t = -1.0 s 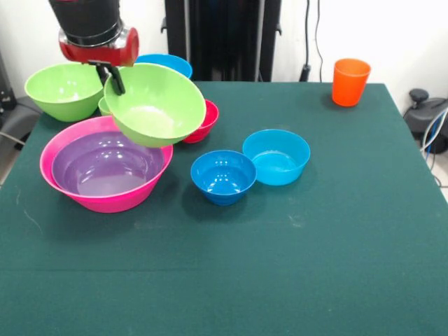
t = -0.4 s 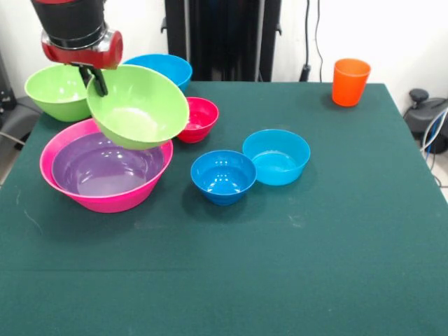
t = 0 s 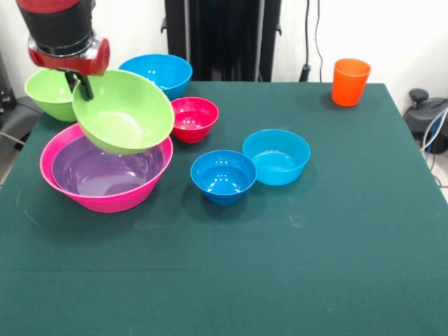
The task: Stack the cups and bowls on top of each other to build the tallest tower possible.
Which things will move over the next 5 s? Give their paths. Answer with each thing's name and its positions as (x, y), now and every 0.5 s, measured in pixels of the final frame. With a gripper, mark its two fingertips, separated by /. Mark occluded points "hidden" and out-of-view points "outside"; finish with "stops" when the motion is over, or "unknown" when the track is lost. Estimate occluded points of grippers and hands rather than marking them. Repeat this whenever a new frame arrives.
light green bowl: (123, 112) (118, 121) (120, 135) (124, 140) (125, 141) (125, 141) (119, 144) (113, 154) stops
gripper: (86, 100)/(86, 100) (80, 113)/(80, 113) (88, 122)/(88, 122) (94, 128)/(94, 128) (92, 130)/(92, 130) (92, 130)/(92, 130) (93, 128)/(83, 127) (92, 125)/(68, 121) (89, 119)/(64, 114) (97, 91)/(71, 87) (134, 64)/(106, 61)

